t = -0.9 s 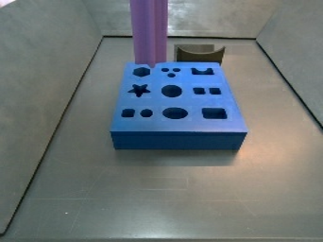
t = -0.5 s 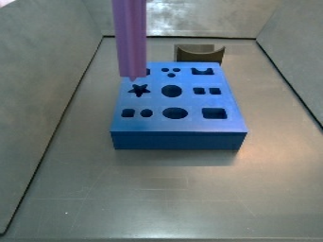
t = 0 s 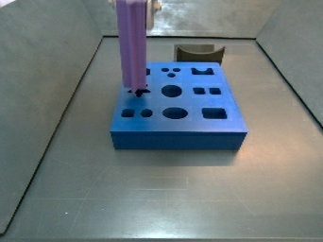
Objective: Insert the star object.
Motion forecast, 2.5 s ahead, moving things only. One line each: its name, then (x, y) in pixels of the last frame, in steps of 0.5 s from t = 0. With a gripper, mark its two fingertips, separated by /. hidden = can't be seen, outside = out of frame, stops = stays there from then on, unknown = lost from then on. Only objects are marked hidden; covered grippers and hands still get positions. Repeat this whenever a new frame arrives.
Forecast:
purple star peg: (133, 45) (135, 53) (139, 53) (142, 53) (142, 57) (142, 71)
gripper: (146, 27)/(124, 24) (149, 35)/(128, 32) (154, 33)/(133, 30) (154, 33)/(133, 31) (152, 36)/(131, 35) (151, 53)/(131, 53)

